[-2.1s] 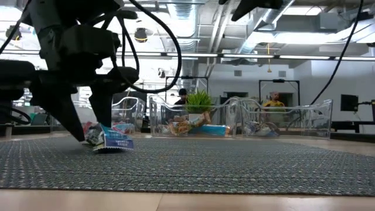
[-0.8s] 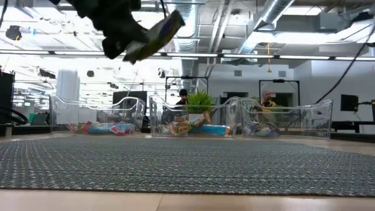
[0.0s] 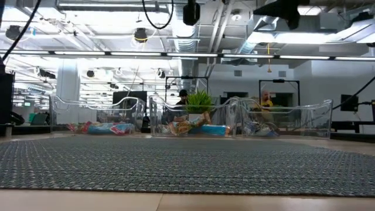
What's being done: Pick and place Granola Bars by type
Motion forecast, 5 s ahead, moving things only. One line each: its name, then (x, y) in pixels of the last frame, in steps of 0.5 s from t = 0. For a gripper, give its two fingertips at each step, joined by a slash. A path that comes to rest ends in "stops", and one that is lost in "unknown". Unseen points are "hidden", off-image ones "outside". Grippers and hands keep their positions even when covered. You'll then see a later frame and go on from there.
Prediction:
blue wrapped granola bar: hidden hidden hidden (234, 4) (269, 67) (270, 75) (276, 118) (281, 128) stops
robot's left gripper: outside outside outside outside (227, 12)/outside (226, 14)/outside (226, 15)/outside (225, 17)/(230, 2) (209, 4)/outside outside outside
robot's right gripper: outside/(254, 13) outside outside outside (259, 60)/(261, 60) (264, 66)/(267, 67) (260, 66)/(271, 70) (248, 52)/(259, 60) (270, 26)/(269, 39) outside/(285, 16) (311, 2)/(293, 20)

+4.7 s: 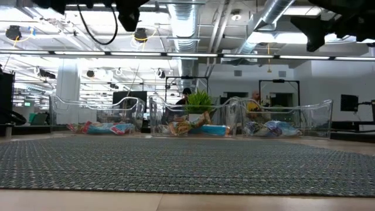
robot's left gripper: outside outside (147, 6)/outside (148, 2)/outside (110, 20)/(97, 2) (89, 19)/(72, 2) (88, 43)/(75, 31) (91, 44)/(80, 34) stops
robot's right gripper: outside/(290, 19) (315, 6)/(295, 24) (314, 12)/(295, 29) (303, 56)/(290, 68) stops

